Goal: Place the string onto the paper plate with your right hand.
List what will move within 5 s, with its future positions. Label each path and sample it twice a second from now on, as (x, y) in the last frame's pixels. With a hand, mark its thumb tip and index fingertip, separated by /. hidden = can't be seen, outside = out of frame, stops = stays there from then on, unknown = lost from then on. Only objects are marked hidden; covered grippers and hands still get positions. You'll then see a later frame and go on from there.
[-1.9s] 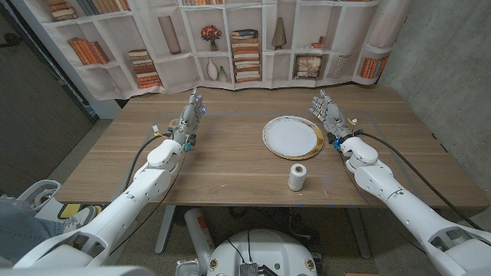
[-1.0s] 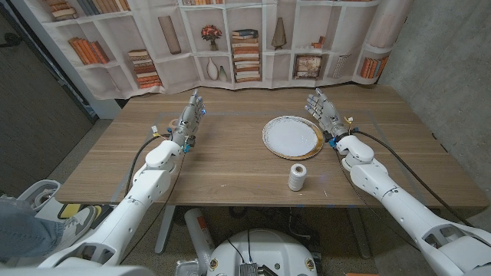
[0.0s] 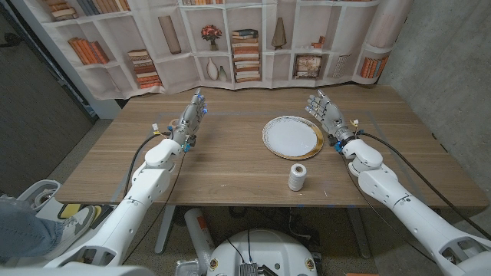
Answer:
left robot hand: (199, 88)/(202, 95) (201, 88)/(204, 94) (203, 87)/(205, 93) (205, 86)/(207, 92) (207, 85)/(208, 91) (208, 85)/(209, 91) (209, 86)/(210, 92) stops
right robot hand: (319, 90)/(310, 96) (321, 92)/(311, 96) (324, 94)/(314, 98) (325, 97)/(315, 101) (326, 100)/(316, 103) (328, 103)/(317, 106) (327, 107)/(315, 109) (325, 112)/(314, 113) (324, 116)/(312, 116) (322, 121)/(312, 120) (318, 129)/(311, 129)

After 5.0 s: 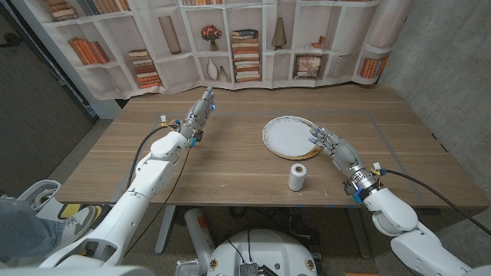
left robot hand: (212, 86)/(213, 92) (214, 86)/(215, 92) (215, 86)/(216, 92) (216, 85)/(217, 91) (217, 85)/(218, 91) (218, 85)/(219, 91) (220, 85)/(221, 91) (223, 85)/(224, 91) (225, 84)/(225, 91) stops
right robot hand: (318, 129)/(311, 129) (311, 134)/(311, 130) (310, 140)/(310, 133) (308, 146)/(309, 135) (305, 152)/(307, 138) (302, 157)/(306, 140) (299, 162)/(306, 142) (296, 167)/(306, 144) (293, 170)/(303, 146) (289, 173)/(299, 149) (287, 176)/(297, 151)

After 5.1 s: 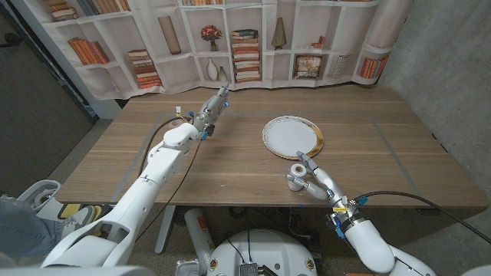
white spool of string: (297, 177) (298, 177) (299, 176) (299, 176) (300, 175) (301, 173) (302, 167) (302, 161) (302, 155) (302, 150) (302, 144)
right robot hand: (286, 176)/(297, 152) (288, 177)/(297, 155) (289, 177)/(297, 158) (291, 178)/(298, 161) (292, 177)/(300, 162) (293, 174)/(301, 160) (294, 168)/(302, 154) (293, 163)/(302, 149) (293, 157)/(303, 143) (293, 151)/(303, 138) (293, 146)/(304, 132)

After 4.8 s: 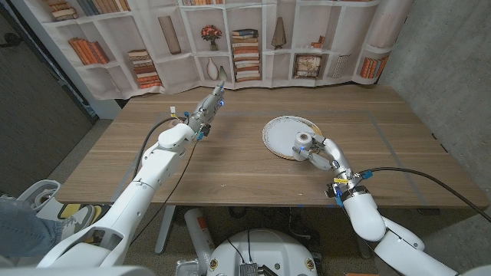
white spool of string: (302, 146) (302, 141) (300, 136) (299, 131) (296, 126) (293, 123) (290, 120) stops
right robot hand: (293, 148)/(304, 135) (293, 143)/(303, 129) (292, 137)/(302, 124) (290, 132)/(300, 119) (288, 127)/(298, 114) (285, 124)/(295, 111) (282, 121)/(291, 109) stops

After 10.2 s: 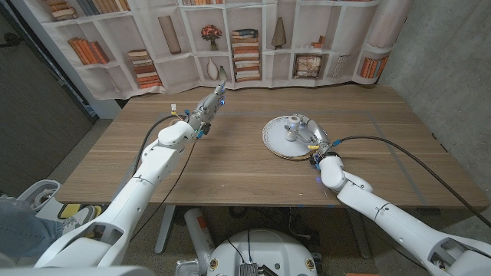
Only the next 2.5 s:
right robot hand: (285, 126)/(294, 115) (285, 126)/(294, 114) (284, 125)/(294, 113) (284, 121)/(294, 111) (285, 116)/(293, 107) (285, 112)/(292, 104)

